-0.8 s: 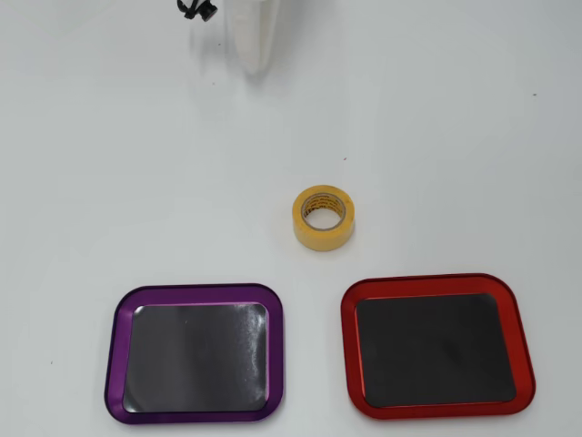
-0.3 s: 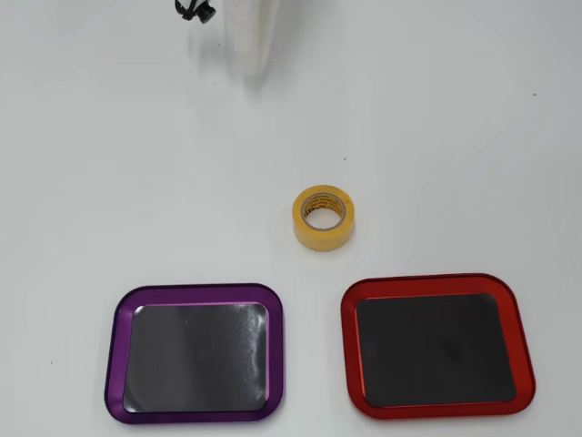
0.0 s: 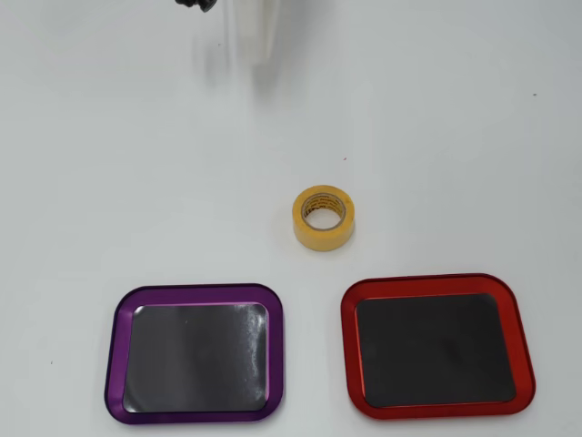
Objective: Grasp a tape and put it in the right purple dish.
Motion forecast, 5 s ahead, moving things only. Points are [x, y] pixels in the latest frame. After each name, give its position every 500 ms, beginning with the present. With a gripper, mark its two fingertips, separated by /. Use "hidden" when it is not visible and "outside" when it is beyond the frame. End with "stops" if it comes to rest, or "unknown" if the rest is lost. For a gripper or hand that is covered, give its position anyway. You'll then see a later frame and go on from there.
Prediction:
yellow tape roll: [324, 218] [324, 218] [324, 218] [324, 218] [326, 216] [328, 213] [327, 195] [313, 150] [278, 153] [213, 230] [171, 276]
gripper: [262, 51]/[262, 51] [311, 86]/[312, 88] [323, 125]/[330, 139] [328, 155]/[341, 183] [326, 161]/[337, 187] [323, 175]/[334, 201] [327, 181]/[327, 182] [321, 77]/[321, 77] [272, 150]/[272, 150] [223, 261]/[223, 261] [172, 269]/[172, 269]

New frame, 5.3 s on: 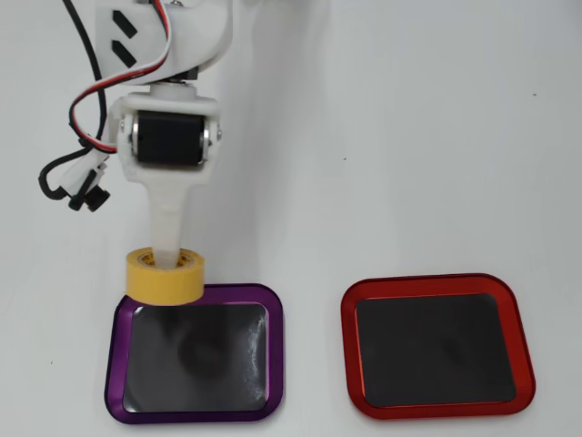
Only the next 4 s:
yellow tape roll: [165, 276] [173, 289] [187, 336] stops
gripper: [159, 268]/[159, 268] [163, 263]/[164, 263] [167, 262]/[170, 270] [159, 113]/[148, 121] outside [263, 70]/[255, 75] [277, 61]/[276, 62] [279, 67]/[279, 67] unknown

